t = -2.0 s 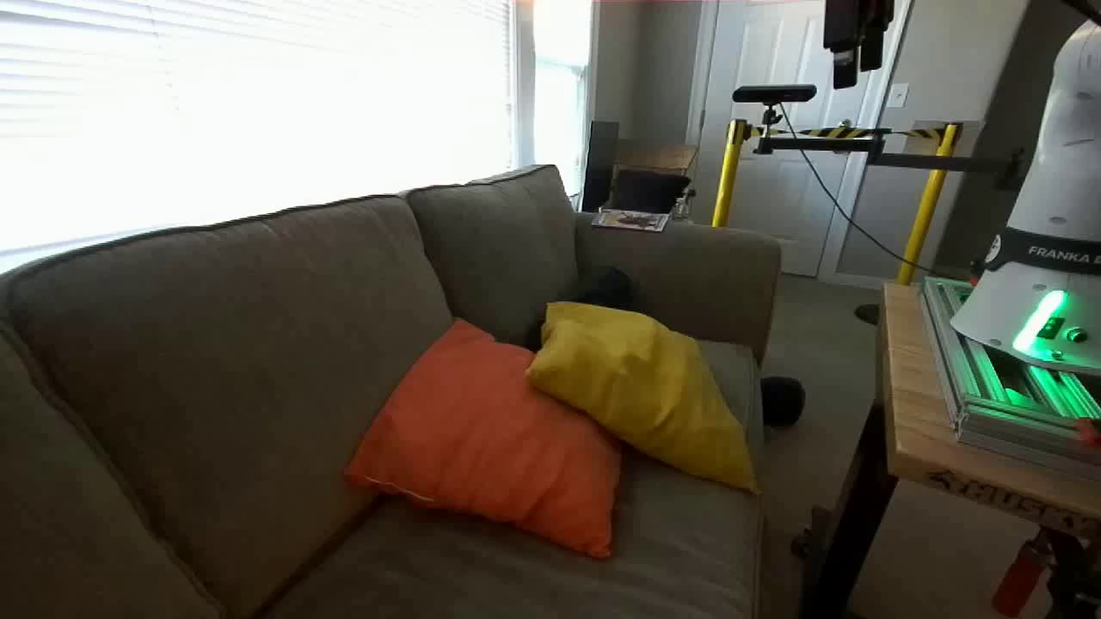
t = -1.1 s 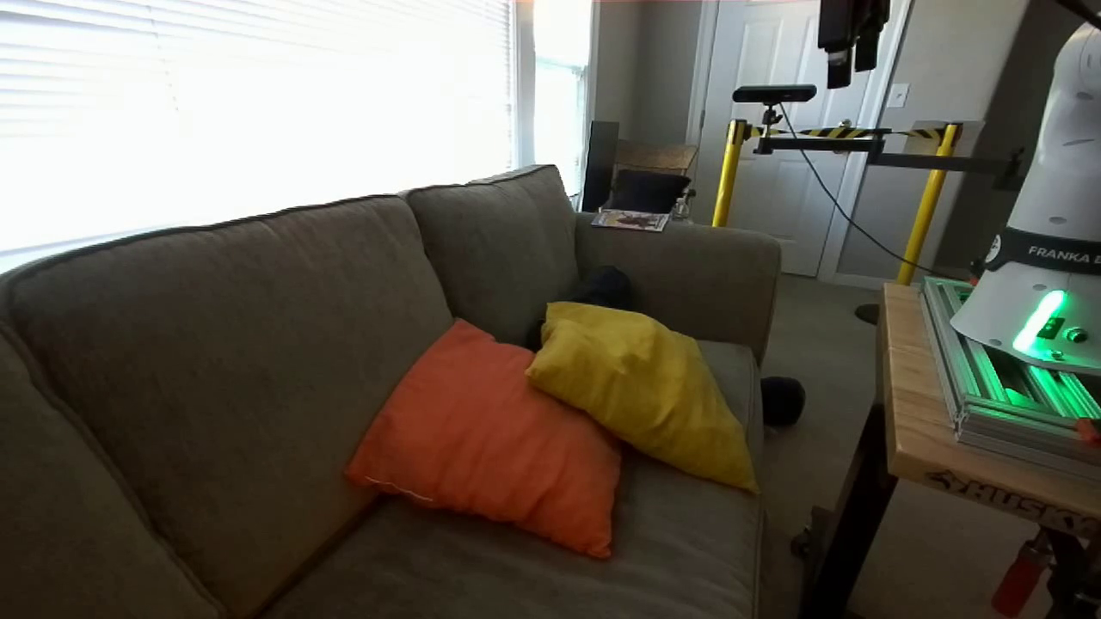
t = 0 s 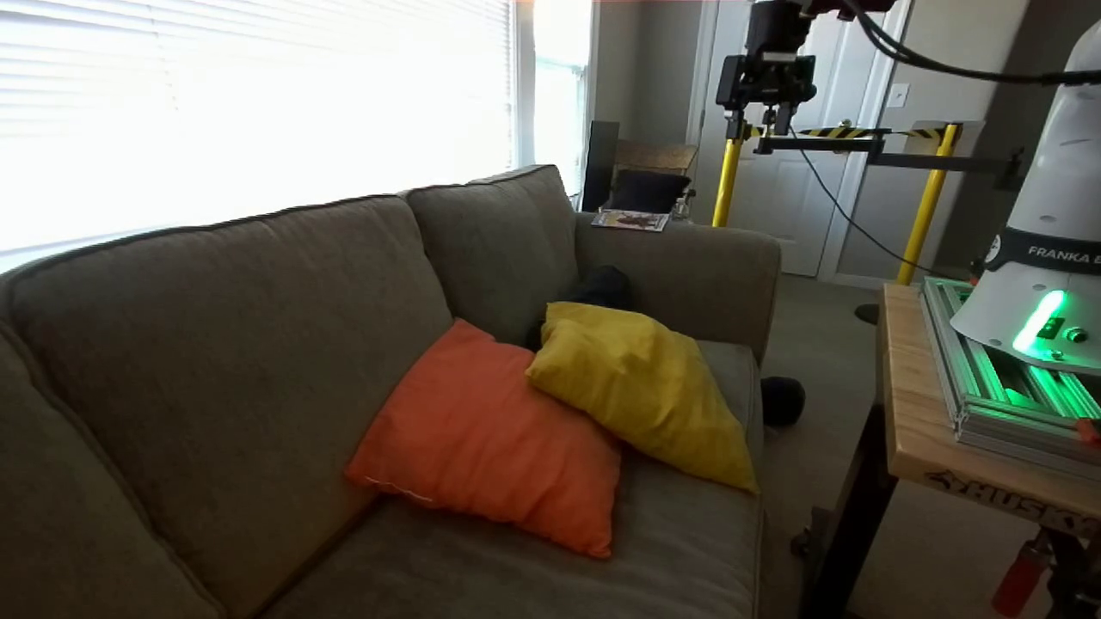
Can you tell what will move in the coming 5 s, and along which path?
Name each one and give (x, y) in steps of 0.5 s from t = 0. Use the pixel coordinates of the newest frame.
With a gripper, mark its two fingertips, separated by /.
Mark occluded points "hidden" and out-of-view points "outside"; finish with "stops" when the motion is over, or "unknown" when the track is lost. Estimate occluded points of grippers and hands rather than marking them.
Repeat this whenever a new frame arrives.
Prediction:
gripper: (777, 134)/(733, 138) (767, 170)/(721, 176) (762, 174)/(716, 179) (720, 205)/(676, 206) (700, 249)/(657, 251) (687, 278)/(646, 286) (685, 280)/(644, 288) (678, 314)/(638, 325) (662, 336)/(622, 346) (661, 349)/(626, 359) (649, 353)/(634, 358)

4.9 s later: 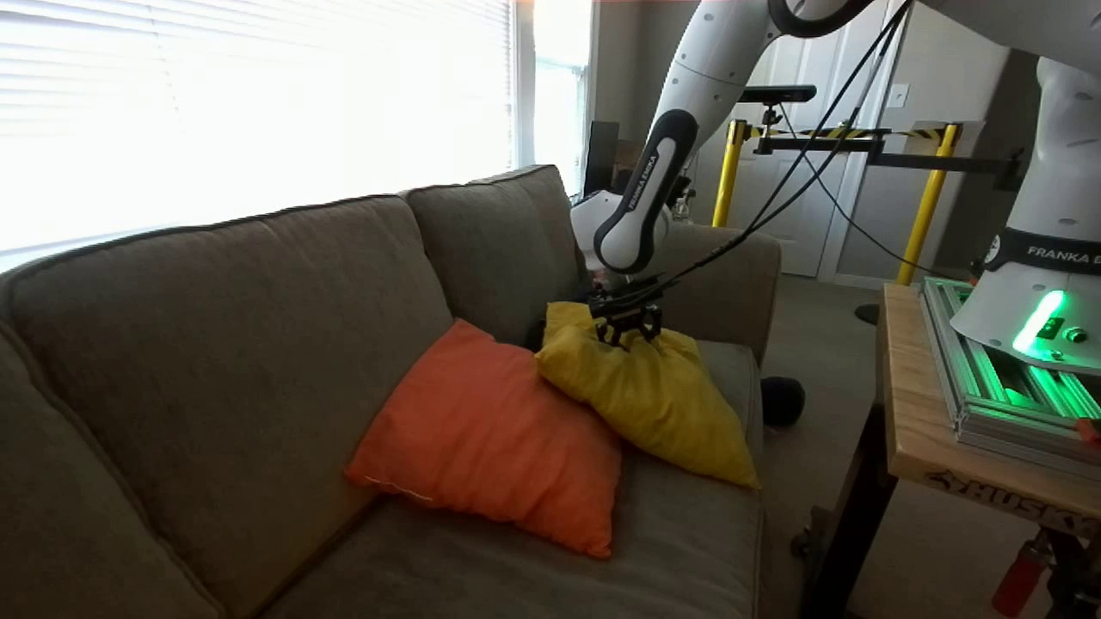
yellow pillow: (647, 389) (644, 384) (645, 368) (664, 322) (671, 257) (679, 214) (657, 228) (642, 241) (637, 244) (631, 242) (620, 225)
gripper: (652, 353)/(631, 359) (641, 346)/(637, 347) (645, 314)/(644, 314) (669, 252)/(667, 252) (693, 178)/(692, 178) (706, 132)/(705, 132) (679, 158)/(678, 158) (651, 170)/(650, 170) (651, 178)/(650, 177) (657, 181)/(656, 181) (655, 156)/(655, 155)

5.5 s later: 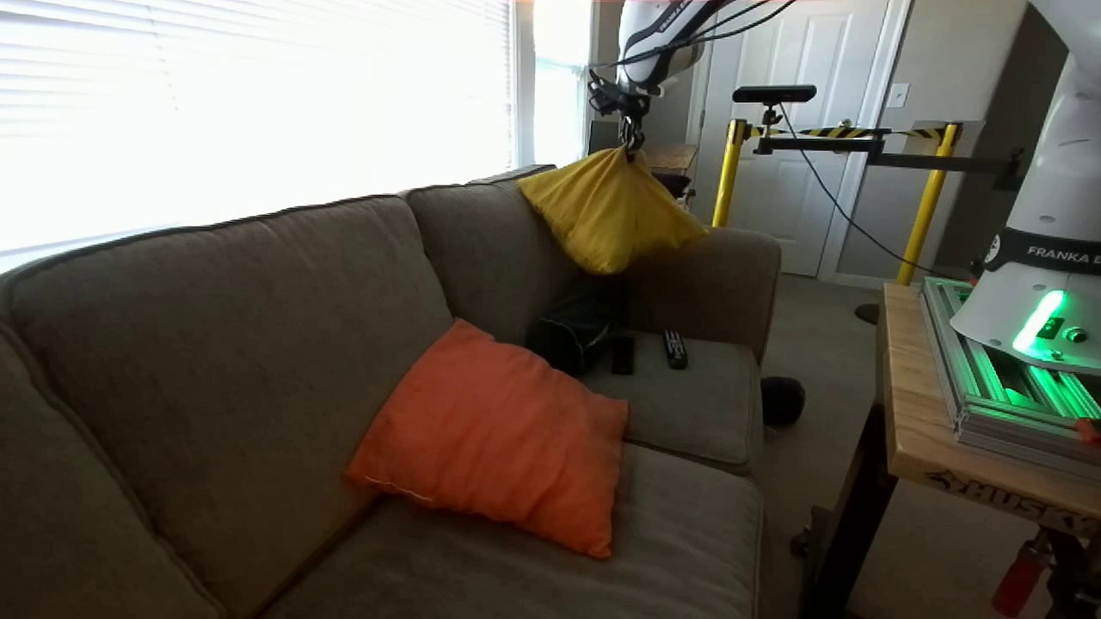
yellow pillow: (611, 208) (607, 216) (608, 240) (609, 249) stops
gripper: (630, 160)/(630, 160) (623, 168)/(623, 167) (619, 182)/(617, 177) (602, 182)/(593, 168) (600, 210)/(577, 201) (622, 238)/(590, 238) (647, 268)/(612, 279) (650, 273)/(616, 285) (658, 285)/(624, 300) (684, 325)/(653, 345) (690, 335)/(660, 354)

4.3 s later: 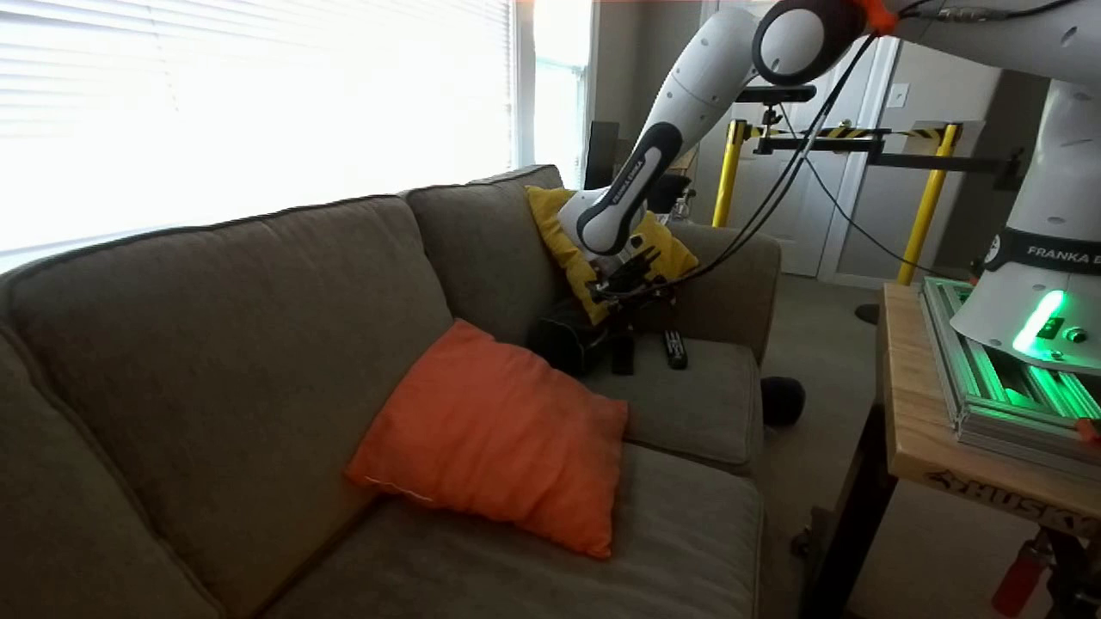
gripper: (676, 313)/(644, 332) (689, 335)/(659, 354) (682, 335)/(652, 352) (675, 335)/(643, 346) (697, 337)/(663, 347) (702, 327)/(669, 338) (696, 322)/(663, 331) (687, 321)/(652, 325) (697, 334)/(662, 338) (702, 344)/(669, 349) (689, 342)/(657, 347)

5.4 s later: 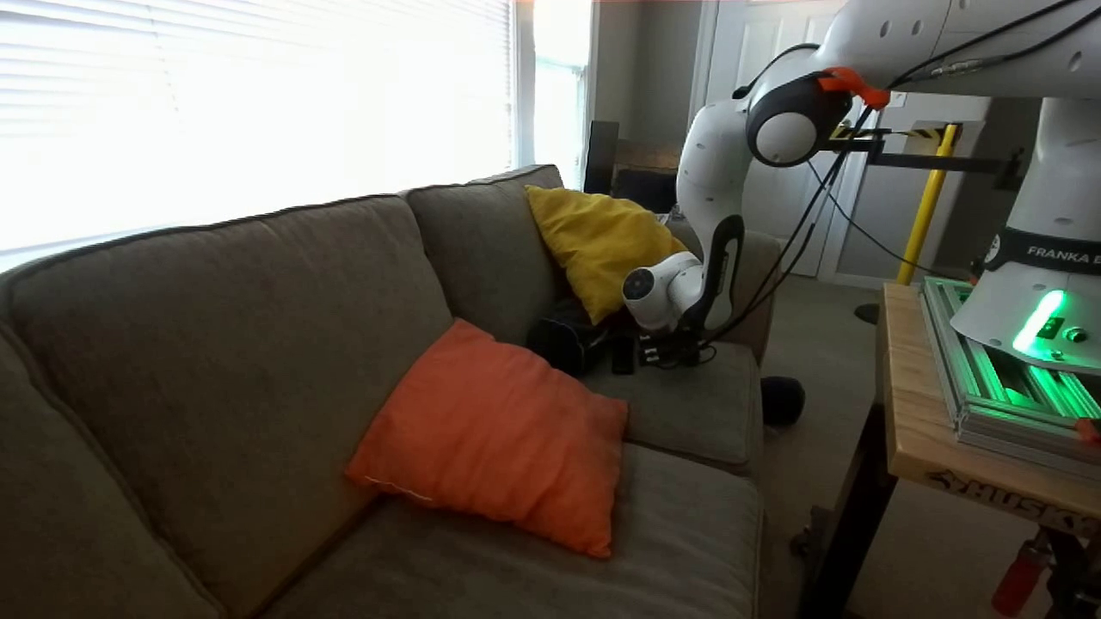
gripper: (691, 346)/(659, 352) (694, 348)/(662, 355) (697, 349)/(664, 355) (700, 352)/(667, 357) (691, 354)/(670, 357) (690, 353)/(670, 356) (672, 353)/(653, 356) (640, 358)/(621, 363) (628, 364)/(608, 369) (618, 364)/(598, 371) (615, 364)/(596, 373)

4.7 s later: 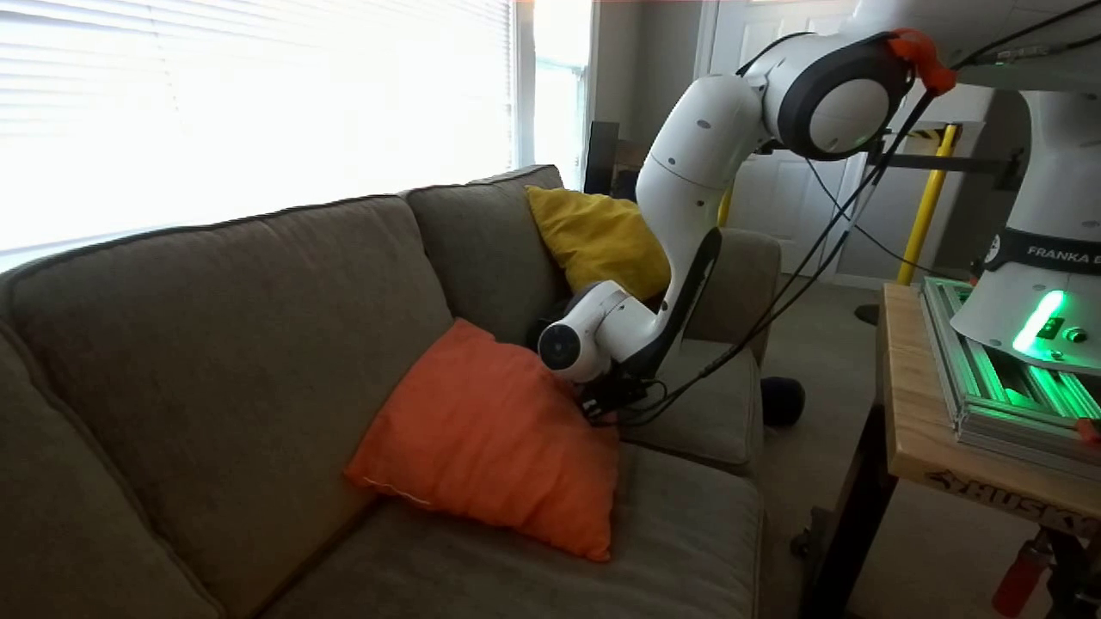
gripper: (616, 365)/(596, 373) (616, 364)/(597, 373) (623, 364)/(604, 372) (640, 370)/(620, 377) (666, 349)/(644, 354) (682, 307)/(660, 312) (663, 279)/(642, 285) (667, 282)/(646, 287) (713, 252)/(693, 253) (720, 227)/(700, 226) (684, 239)/(664, 238)

